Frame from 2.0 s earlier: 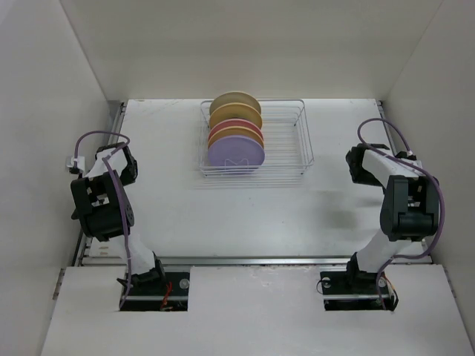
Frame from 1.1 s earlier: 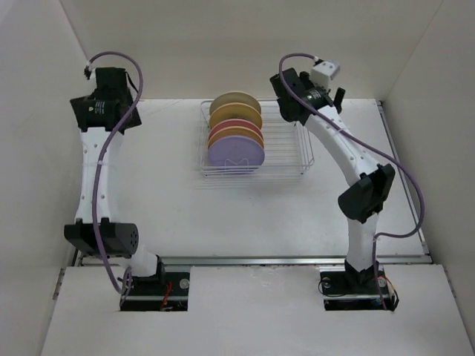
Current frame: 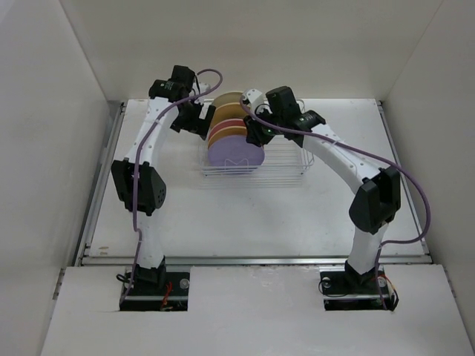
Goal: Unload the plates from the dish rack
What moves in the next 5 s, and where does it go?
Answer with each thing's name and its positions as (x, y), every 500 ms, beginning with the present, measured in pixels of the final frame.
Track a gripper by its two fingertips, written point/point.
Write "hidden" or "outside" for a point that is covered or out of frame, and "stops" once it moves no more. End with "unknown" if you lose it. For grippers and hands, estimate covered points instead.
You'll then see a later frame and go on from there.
purple plate: (236, 154) (236, 154) (230, 153) (234, 134) (229, 175) (227, 216) (223, 220) stops
large yellow plate: (236, 146) (236, 146) (232, 147) (231, 148) (231, 148) (231, 148) (231, 148) (231, 148) (230, 136) (228, 123) (223, 155)
robot's left gripper: (180, 131)/(205, 138) (185, 145)/(203, 148) (195, 147)/(198, 148) stops
robot's right gripper: (246, 141)/(250, 137) (245, 139)/(249, 135) (246, 143)/(247, 142) (253, 131)/(255, 129) (246, 160)/(248, 158) (242, 209)/(247, 205) (238, 185)/(249, 177) (240, 140)/(250, 134) (250, 135)/(250, 135) (258, 117)/(258, 117) (248, 154)/(248, 154)

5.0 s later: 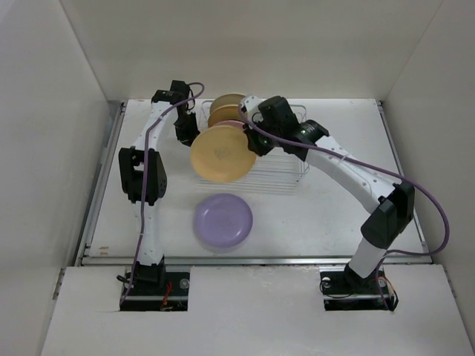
large yellow plate: (223, 154) (222, 215) (224, 219) (224, 219) (224, 219) (224, 219) (224, 219) (224, 219) (224, 219) (224, 219) hidden
pink plate: (232, 142) (232, 142) (232, 142) (232, 142) (232, 142) (232, 138) (236, 123) (236, 141) (228, 191) (226, 218) (226, 220)
robot's left gripper: (196, 148)/(198, 147) (197, 148)/(199, 147) (195, 148)/(198, 147) (178, 135)/(198, 132) (206, 117)/(221, 125) (213, 126)/(217, 128) (211, 123)/(213, 124) (209, 108)/(211, 109) (211, 177)/(212, 179) (212, 192)/(215, 198) (207, 167)/(217, 178)
robot's right gripper: (249, 149)/(250, 148) (242, 208)/(249, 202) (236, 176)/(253, 164) (277, 133)/(299, 133) (298, 141)/(318, 145) (302, 146)/(319, 150) (307, 153)/(310, 154) (305, 155)/(307, 156) (305, 155)/(307, 156) (306, 155)/(309, 156) (300, 149)/(312, 150)

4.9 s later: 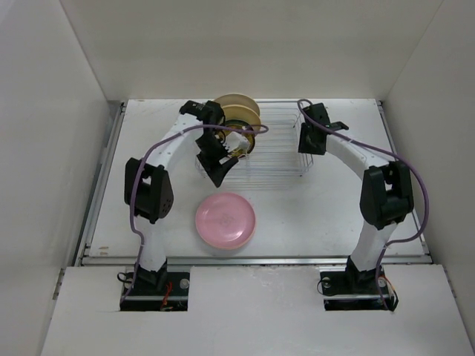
small yellow patterned plate: (235, 139) (234, 139) (233, 139) (231, 139) (228, 135) (235, 127) (258, 170) (280, 204) stops
white wire dish rack: (255, 139) (254, 139) (253, 139) (252, 140) (250, 142) (249, 143) (250, 140) (250, 136) (250, 136) (248, 135) (246, 134)
robot's left gripper: (211, 173)/(219, 186) (180, 141)/(197, 142) (197, 153)/(200, 153) (197, 153)/(200, 153) (196, 153)/(198, 152) (197, 153)/(199, 152) (196, 153)/(199, 152) (198, 153)/(202, 152) (197, 153)/(200, 152) (193, 149)/(195, 148) (193, 147)/(196, 147)
robot's right gripper: (304, 151)/(313, 152) (260, 136)/(271, 131) (242, 135)/(249, 132) (238, 136)/(247, 131) (241, 135)/(241, 135) (251, 115)/(251, 115) (282, 162)/(282, 162) (296, 211)/(296, 211) (297, 210)/(304, 213) (290, 181)/(299, 182) (239, 114)/(247, 110)

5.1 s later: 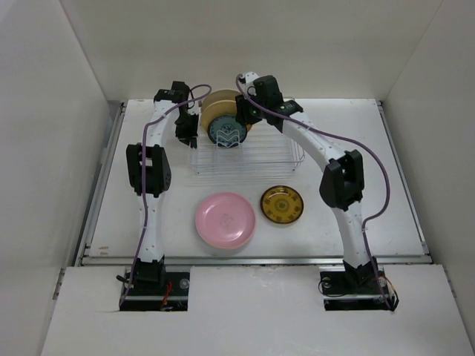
small teal patterned plate: (227, 131) (227, 131) (219, 127) (227, 123) (247, 146) (276, 193) (286, 209) (281, 208) stops
cream plate: (226, 108) (226, 109) (227, 114) (234, 116) (229, 112) (225, 109) (225, 108) (225, 108) (225, 108) (226, 109) hidden
white wire dish rack: (246, 134) (246, 134) (243, 142) (246, 145) (246, 139) (246, 135) (246, 134) (246, 134) (246, 134) (248, 135) (251, 137)
robot's left gripper: (193, 147)/(196, 147) (194, 147)/(197, 147) (193, 145)/(195, 145) (197, 148)/(199, 147) (196, 150)/(198, 149) (195, 150)/(198, 149) (194, 152)/(203, 150) (186, 128)/(197, 130) (198, 103)/(214, 113) (204, 110)/(206, 112) (205, 109)/(207, 110)
robot's right gripper: (236, 119)/(243, 116) (229, 121)/(241, 116) (230, 124)/(231, 124) (240, 120)/(241, 119) (243, 120)/(244, 119) (287, 195)/(288, 195) (296, 210)/(303, 213) (302, 193)/(316, 197) (307, 125)/(324, 130) (296, 136)/(306, 138) (299, 139)/(300, 139)

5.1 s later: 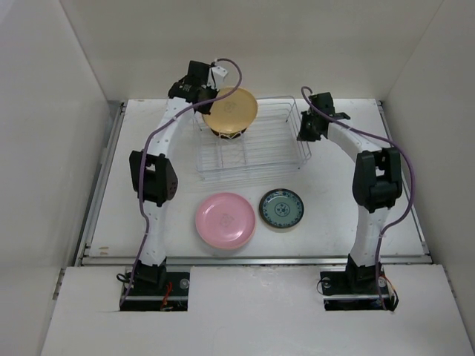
large yellow plate: (230, 111) (236, 103) (234, 193) (225, 220) stops
small yellow patterned plate: (229, 122) (230, 122) (231, 123) (231, 123) (231, 123) (231, 123) (232, 125) (228, 119) (233, 114) (242, 112) (242, 156)
robot's left gripper: (205, 107)/(207, 109) (209, 101)/(211, 103) (214, 176)/(215, 178) (211, 185)/(214, 200) (186, 138)/(205, 148) (190, 154)/(200, 155) (195, 153)/(198, 153) (197, 153)/(199, 153) (199, 154)/(201, 153) (200, 155)/(202, 154) (198, 151)/(200, 150)
robot's right gripper: (299, 139)/(300, 139) (300, 140)/(301, 141) (301, 144)/(302, 144) (301, 144)/(302, 144) (297, 133)/(314, 134) (241, 113)/(252, 108) (238, 116)/(249, 112) (243, 117)/(243, 117) (252, 109)/(252, 109) (257, 117)/(257, 117) (260, 150)/(260, 150)

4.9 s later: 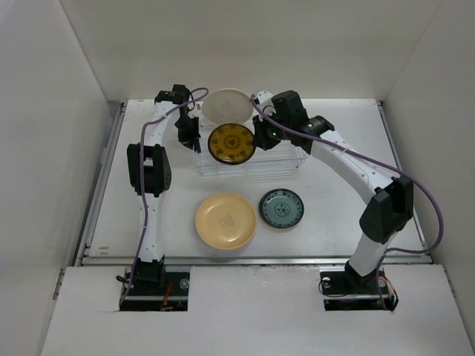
small yellow patterned plate: (232, 144) (275, 195) (280, 206) stops
cream plate: (227, 108) (229, 109) (231, 110) (231, 111) (231, 110) (232, 103) (234, 83) (233, 146) (233, 197) (232, 215) (231, 216)
robot's left gripper: (198, 151)/(200, 151) (196, 151)/(198, 151) (191, 149)/(197, 151) (182, 105)/(198, 113) (204, 94)/(223, 110) (208, 102)/(210, 103) (204, 86)/(207, 87) (206, 123)/(208, 125) (218, 188)/(219, 191) (207, 187)/(212, 198) (196, 186)/(205, 195)
robot's right gripper: (254, 142)/(254, 142) (294, 199)/(294, 199) (297, 201)/(311, 203) (299, 148)/(316, 150) (293, 128)/(310, 131) (297, 138)/(298, 138) (297, 138)/(297, 138) (291, 132)/(304, 134) (298, 135)/(313, 137) (301, 139)/(317, 141) (280, 169)/(294, 168)

